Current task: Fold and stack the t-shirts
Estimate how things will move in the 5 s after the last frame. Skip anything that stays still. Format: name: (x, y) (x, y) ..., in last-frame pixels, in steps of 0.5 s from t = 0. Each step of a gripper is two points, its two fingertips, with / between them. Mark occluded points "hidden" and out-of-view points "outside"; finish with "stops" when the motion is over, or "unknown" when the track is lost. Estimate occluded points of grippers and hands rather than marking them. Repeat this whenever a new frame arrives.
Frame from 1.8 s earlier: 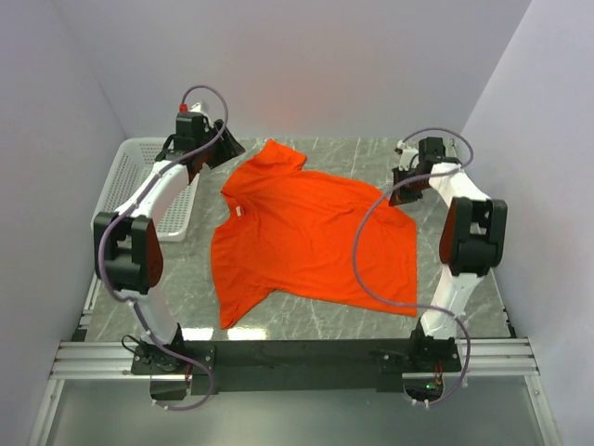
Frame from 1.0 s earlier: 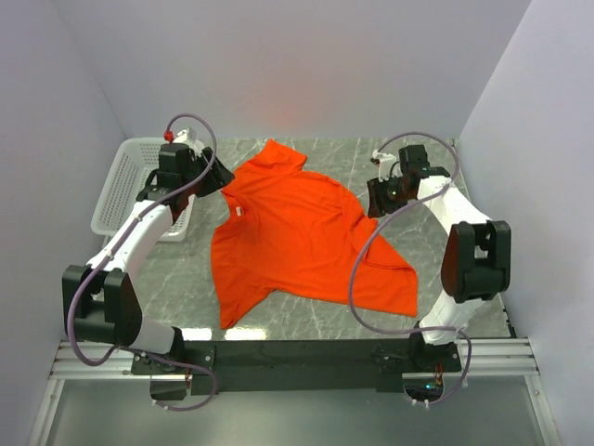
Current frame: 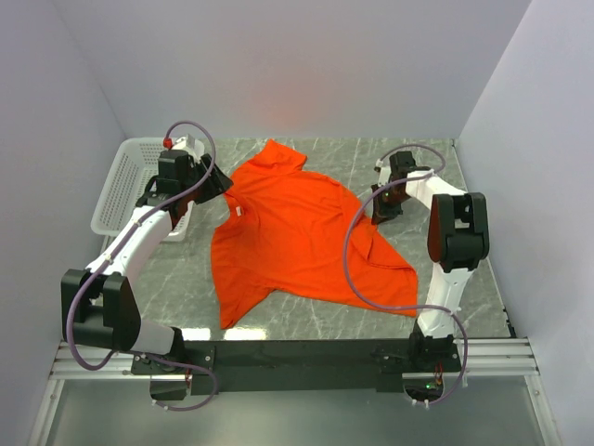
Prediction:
orange t-shirt: (300, 238) (306, 234) (309, 232) (309, 232) (309, 232) (310, 235) (310, 239) (311, 242) (311, 242) (311, 241) (311, 231)
robot's left gripper: (217, 189)/(232, 182) (219, 191)/(233, 184) (229, 173)/(242, 167) (251, 152)/(262, 147) (252, 162)/(261, 156) (254, 169)/(254, 169) (240, 193)/(245, 191) (241, 160)/(249, 156) (243, 172)/(250, 169) (249, 170)/(249, 170) (247, 141)/(247, 141)
robot's right gripper: (373, 223)/(375, 223) (408, 194)/(408, 194) (414, 181)/(414, 181) (413, 181)/(413, 181) (410, 184)/(410, 184) (409, 185)/(409, 185) (409, 191)/(409, 191) (407, 192)/(407, 192) (407, 192)/(407, 192) (408, 190)/(408, 190) (409, 177)/(409, 177)

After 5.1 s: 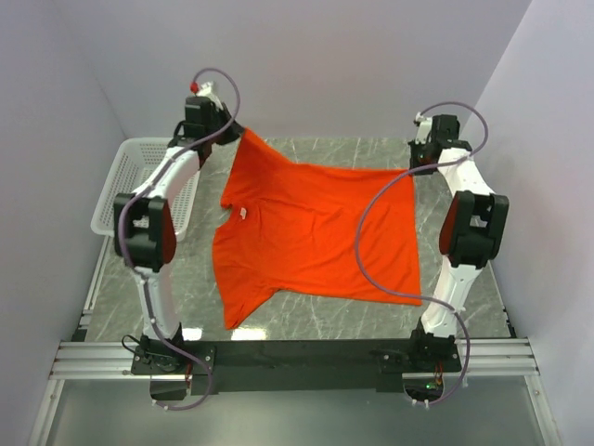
orange t-shirt: (311, 230) (324, 193) (327, 168) (328, 165) (320, 242) (326, 242) (327, 234) stops
robot's left gripper: (244, 131)/(244, 131) (217, 93)/(217, 93) outside outside (226, 127)/(226, 127) (250, 147)/(250, 147) (247, 133)/(247, 133) (240, 133)/(240, 133) (243, 137)/(243, 137) (242, 143)/(242, 143) (248, 153)/(248, 153)
robot's right gripper: (410, 173)/(410, 173) (445, 112)/(445, 112) (556, 30)/(556, 30) (584, 41)/(584, 41) (432, 178)/(432, 178) (427, 171)/(427, 171) (426, 158)/(426, 158) (417, 159)/(417, 159) (417, 157)/(417, 157) (416, 159)/(416, 159) (412, 167)/(412, 167)

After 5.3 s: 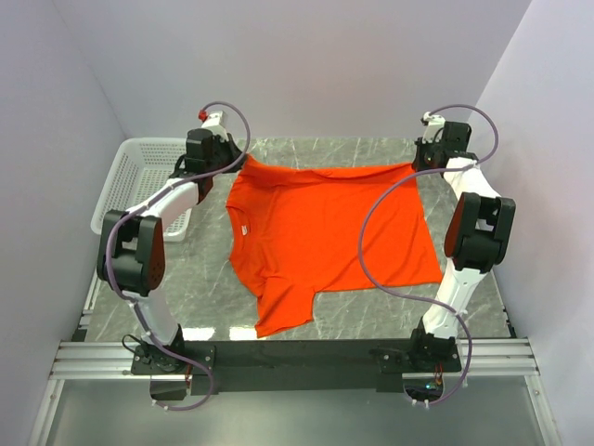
robot's left gripper: (247, 157)/(247, 157) (246, 168)/(246, 168) (251, 174)/(251, 174) (251, 185)/(251, 185) (250, 193)/(250, 193) (249, 201)/(249, 201) (249, 201)/(249, 201) (249, 202)/(249, 202) (248, 206)/(248, 206) (248, 209)/(248, 209) (249, 213)/(249, 213)
robot's right gripper: (413, 166)/(413, 166) (417, 167)/(417, 167) (419, 169)/(419, 169) (419, 170)/(419, 170) (420, 172)/(420, 172) (420, 179)/(420, 179) (419, 191)/(419, 191) (420, 193)/(420, 193) (421, 195)/(421, 195) (421, 196)/(421, 196) (424, 189)/(438, 186)

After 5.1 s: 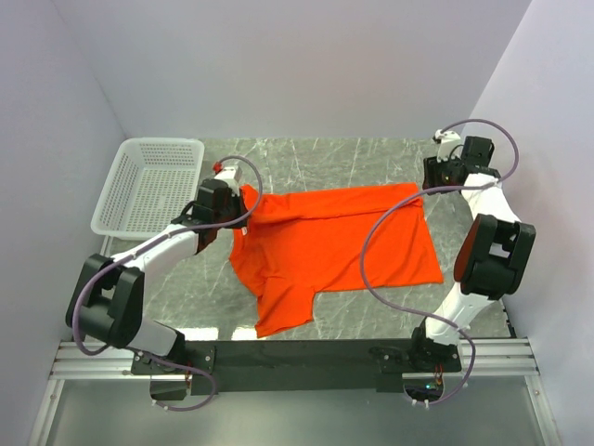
robot's left gripper: (250, 215)/(250, 215) (240, 223)/(254, 223) (255, 208)/(268, 207) (266, 216)/(277, 216) (271, 223)/(275, 223) (272, 230)/(275, 231) (276, 239)/(279, 240) (271, 218)/(279, 220) (274, 222)/(282, 223) (285, 226)/(285, 226) (301, 242)/(302, 242)
robot's right gripper: (423, 187)/(437, 184) (406, 202)/(418, 200) (396, 214)/(407, 213) stops

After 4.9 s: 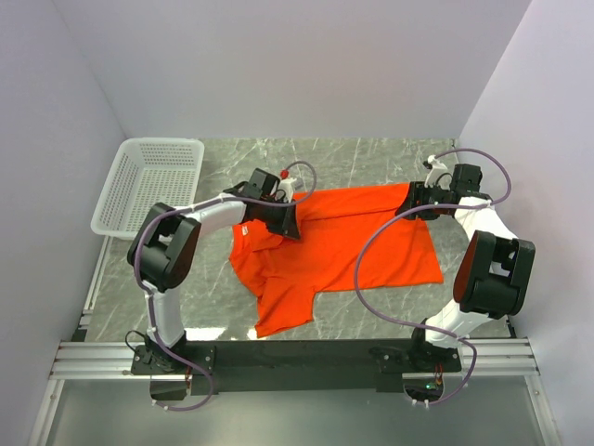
robot's left gripper: (299, 238)/(300, 239) (285, 223)/(290, 224) (234, 196)/(240, 193) (233, 197)/(238, 191) (236, 196)/(241, 191) (238, 195)/(242, 190) (242, 198)/(242, 198) (241, 197)/(241, 197) (241, 197)/(241, 197) (238, 200)/(238, 200) (237, 197)/(237, 196)
robot's right gripper: (396, 213)/(407, 213) (396, 213)/(408, 212) (395, 212)/(407, 212) (392, 213)/(404, 212) (361, 227)/(370, 222) (311, 243)/(310, 226) (293, 233)/(290, 217) (287, 238)/(283, 224) (288, 235)/(287, 231) (297, 234)/(297, 234) (299, 232)/(299, 232)

